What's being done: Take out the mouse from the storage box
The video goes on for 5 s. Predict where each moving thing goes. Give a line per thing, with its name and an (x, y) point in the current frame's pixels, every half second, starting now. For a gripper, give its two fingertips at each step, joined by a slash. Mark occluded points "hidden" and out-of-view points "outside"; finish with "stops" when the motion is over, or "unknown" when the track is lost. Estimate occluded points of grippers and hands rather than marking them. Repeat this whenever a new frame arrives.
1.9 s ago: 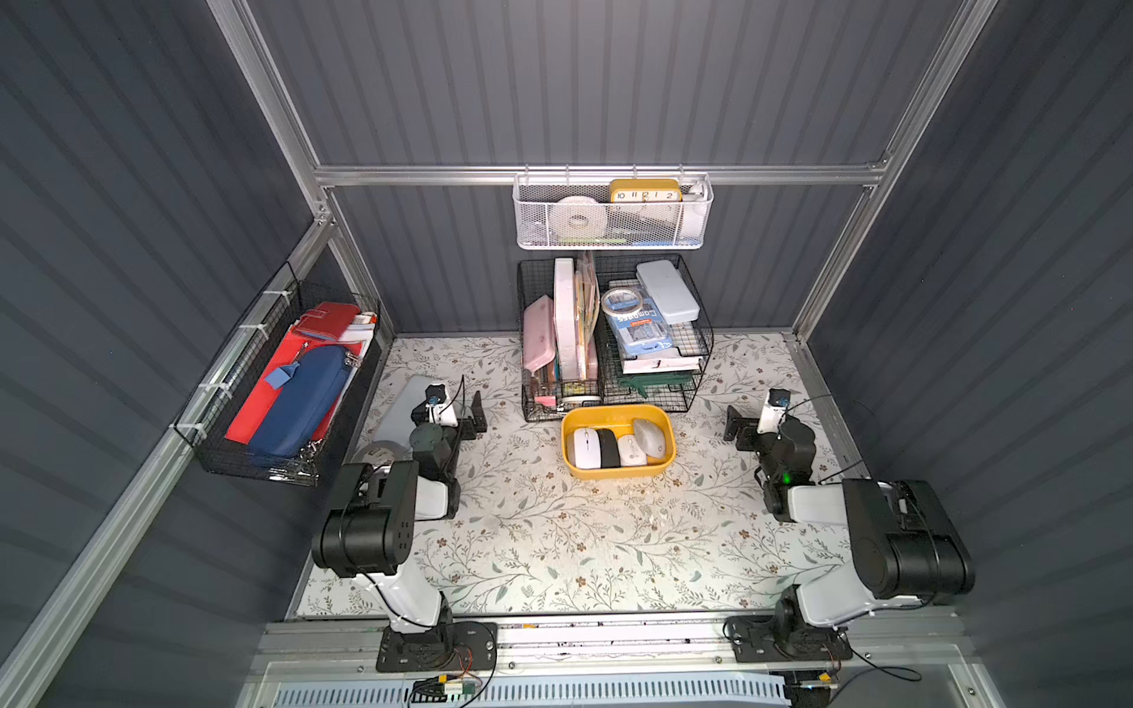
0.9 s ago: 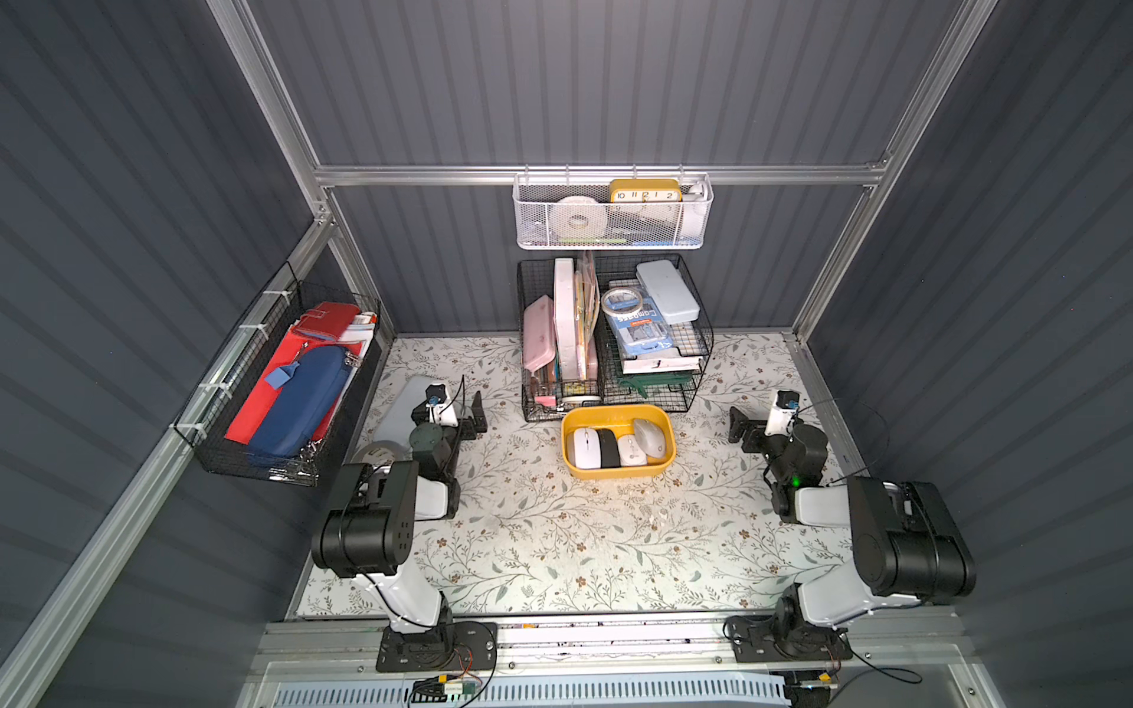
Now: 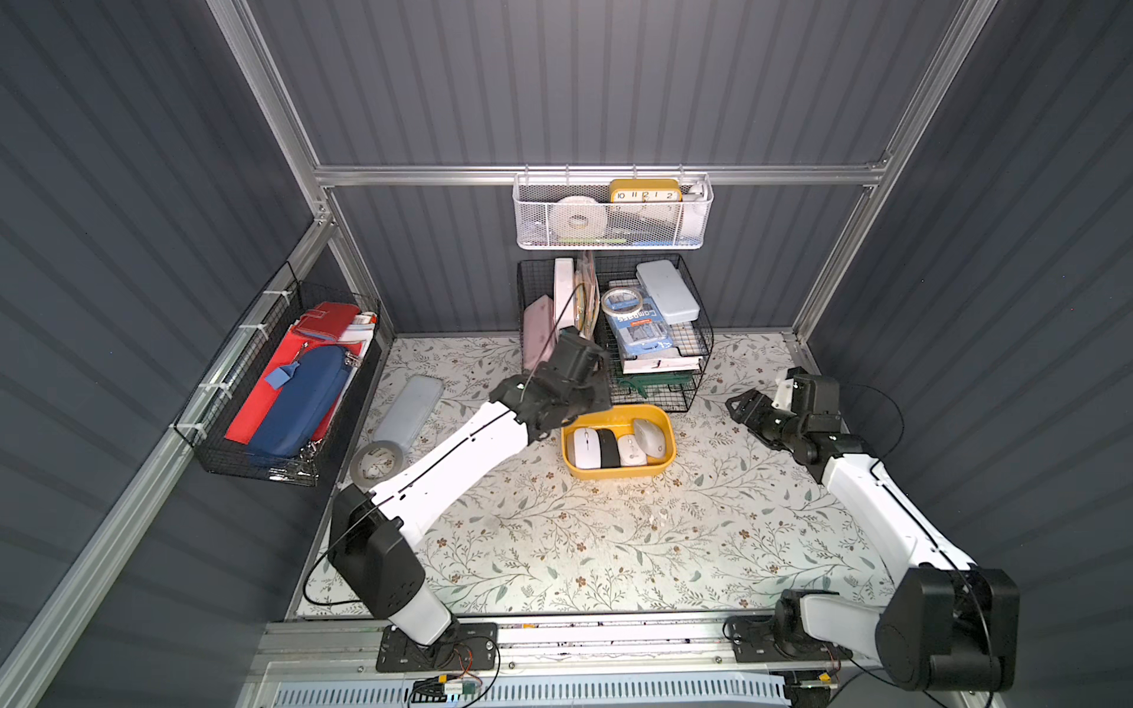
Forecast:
slim white mouse: (586, 448) (586, 448) (586, 448) (586, 448) (586, 448) (588, 450) (585, 447) (583, 437) (551, 487) (541, 519) (540, 526)
robot's left gripper: (595, 389)/(597, 388) (608, 466)/(641, 463) (577, 434)/(611, 429) (569, 444)/(602, 442) (572, 447)/(604, 447) (577, 449)/(603, 450) (573, 446)/(597, 447) (573, 429)/(598, 429) (537, 462)/(565, 460) (526, 524)/(553, 520) (525, 526)/(558, 523)

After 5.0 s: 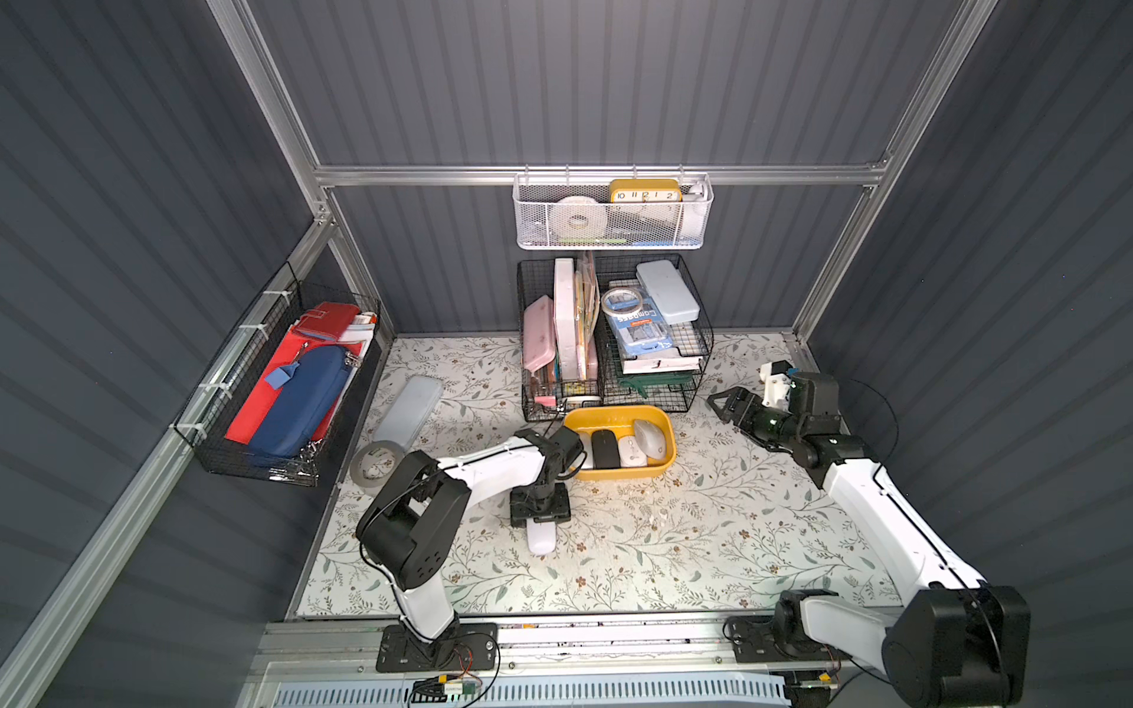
black mouse: (605, 448) (605, 448) (605, 448) (605, 448) (605, 448) (608, 449) (609, 450) (600, 450) (600, 457) (603, 466) (605, 474)
robot's left gripper: (525, 526)/(558, 523) (532, 459)/(574, 451) (583, 426)/(617, 420) (590, 439)/(623, 434) (591, 452)/(623, 447) (600, 457)/(632, 453) (596, 457)/(628, 453) (586, 453)/(613, 450) (585, 451)/(609, 450) (580, 445)/(605, 443) (587, 453)/(614, 452)

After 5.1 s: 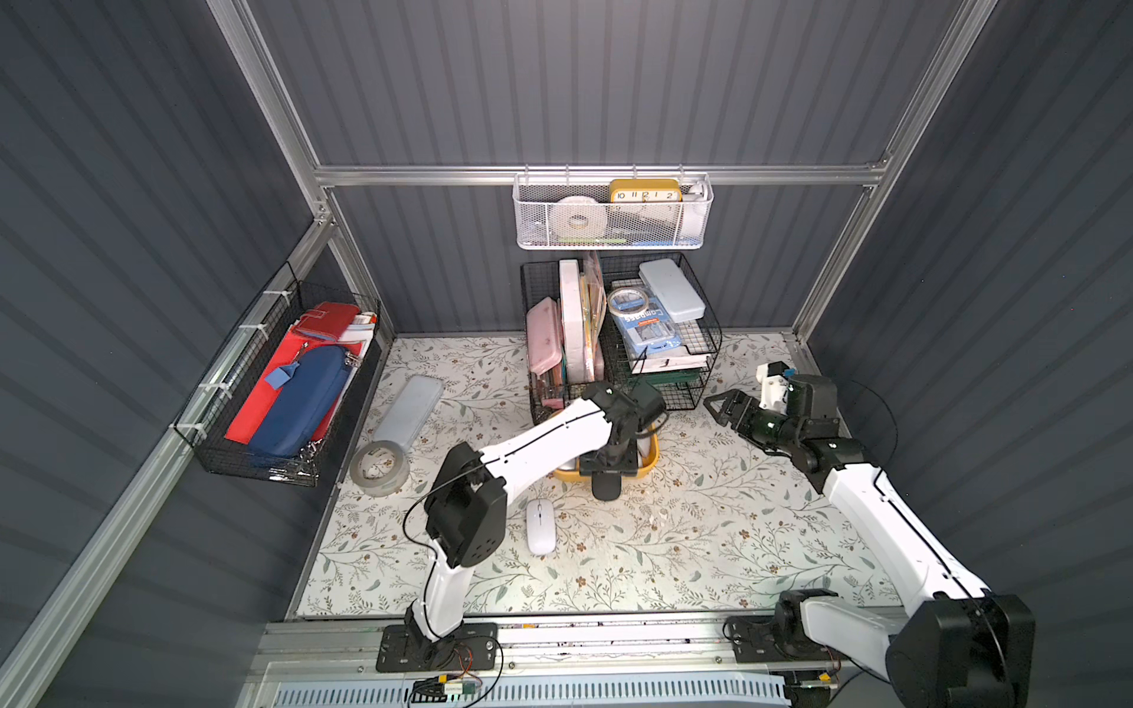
black mouse: (605, 476) (594, 520) (589, 536) stops
robot's left gripper: (592, 471)/(620, 471) (581, 526)/(609, 524) (577, 536)/(604, 533) (574, 531)/(601, 527) (564, 534)/(605, 530) (573, 455)/(620, 443) (478, 418)/(516, 394) (495, 417)/(532, 399) (503, 418)/(539, 400) stops
robot's right gripper: (705, 401)/(729, 417) (700, 404)/(724, 419) (699, 404)/(723, 419) (699, 405)/(723, 420) (692, 409)/(717, 423) (654, 418)/(685, 423) (561, 437)/(596, 431) (603, 435)/(642, 427) (633, 426)/(671, 419) (619, 431)/(652, 421) (617, 436)/(647, 425)

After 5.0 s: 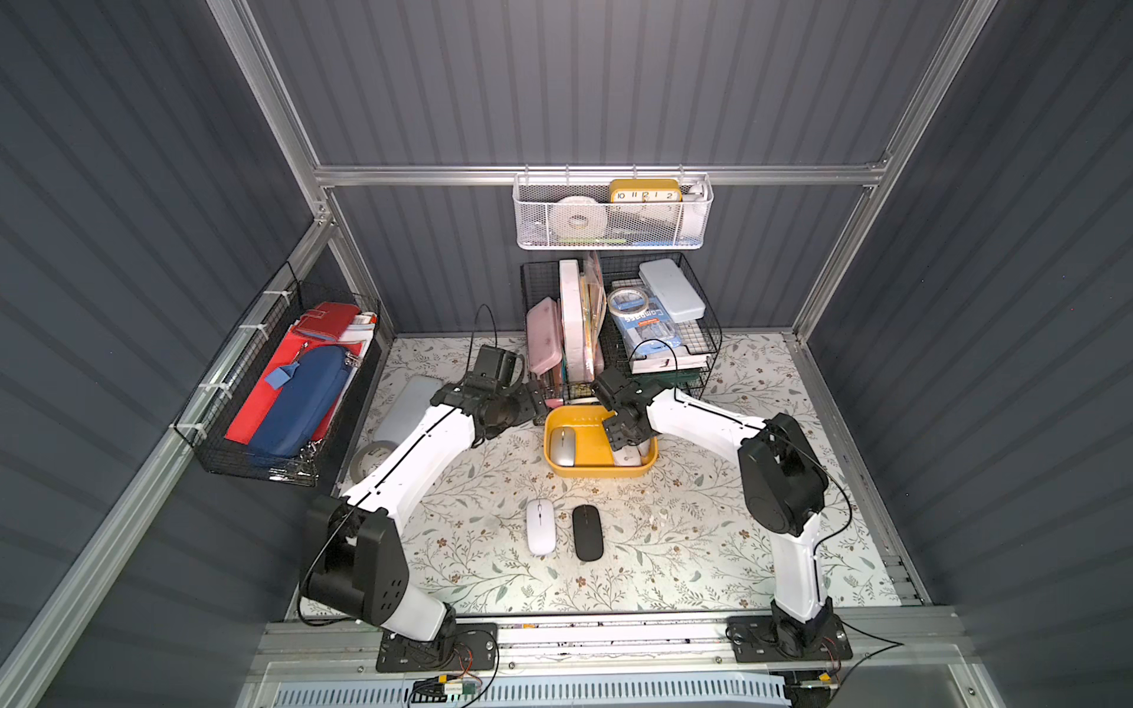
large gray mouse: (635, 434) (634, 434) (619, 437) (590, 442) (591, 444) (589, 444) (590, 444) (594, 444) (602, 444) hidden hidden
robot's right gripper: (618, 437)/(647, 426) (628, 440)/(645, 434) (619, 430)/(635, 421) (590, 442)/(606, 430) (565, 442)/(595, 427) (577, 448)/(611, 443) (568, 446)/(603, 441) (577, 449)/(605, 443) (584, 442)/(610, 435) (604, 452)/(634, 444) (637, 526)/(668, 519)

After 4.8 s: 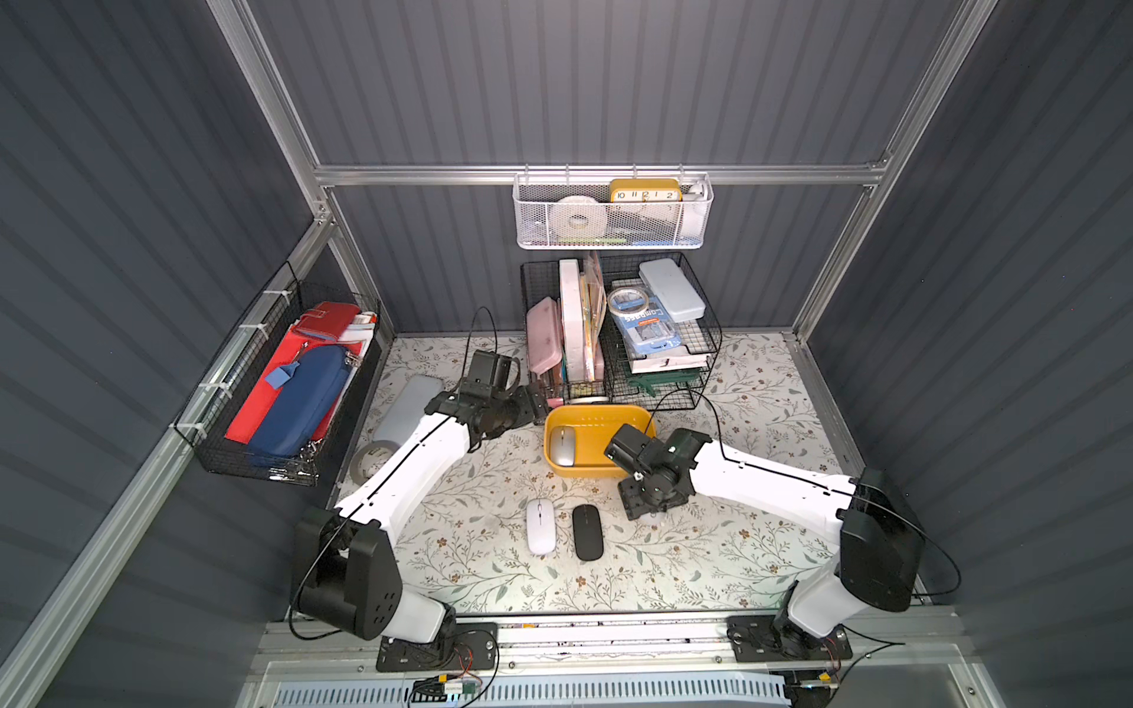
robot's right gripper: (630, 506)/(661, 498) (622, 544)/(652, 536) (610, 549)/(648, 539) (607, 468)/(651, 459) (607, 442)/(643, 431) (602, 448)/(638, 440) (604, 458)/(640, 452) (585, 451)/(619, 446) (585, 452)/(619, 445) (593, 456)/(617, 452) (593, 442)/(618, 437)

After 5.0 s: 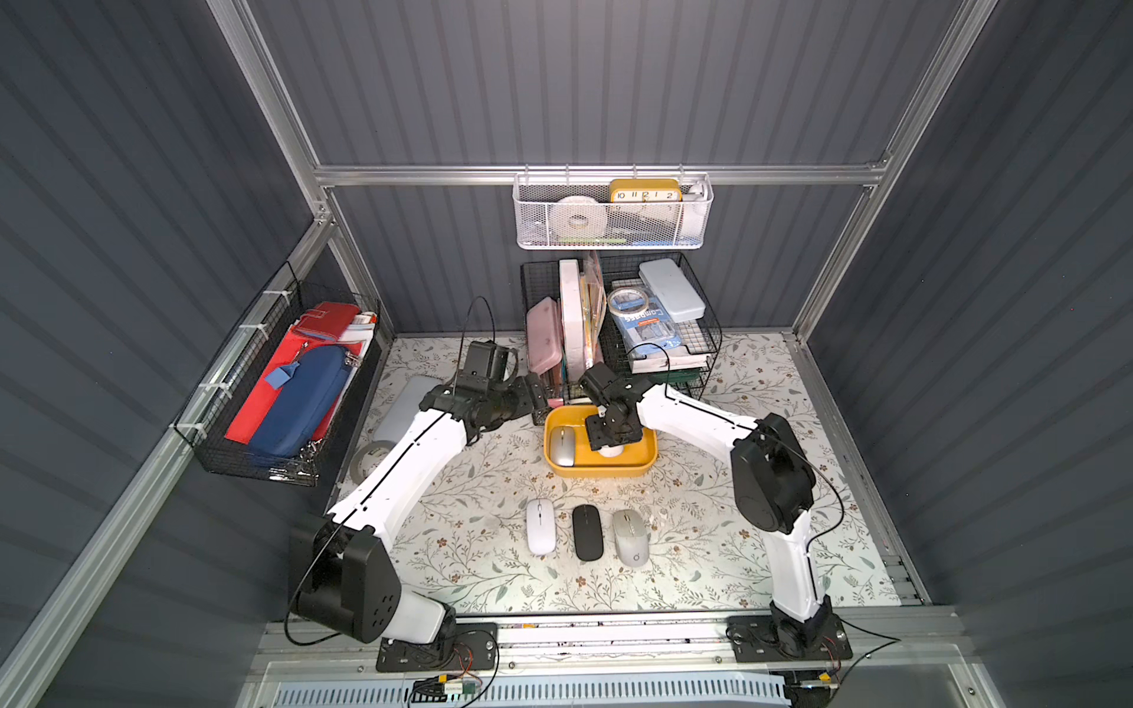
small off-white mouse: (611, 441) (655, 472) (679, 515) (680, 539) stops
robot's right gripper: (593, 442)/(618, 437) (626, 445)/(654, 442) (676, 537)/(707, 536) (664, 545)/(693, 544) (659, 546)/(689, 543) (658, 548)/(696, 544) (606, 472)/(648, 463) (564, 455)/(602, 447) (549, 451)/(586, 445) (553, 445)/(589, 438) (564, 446)/(600, 438)

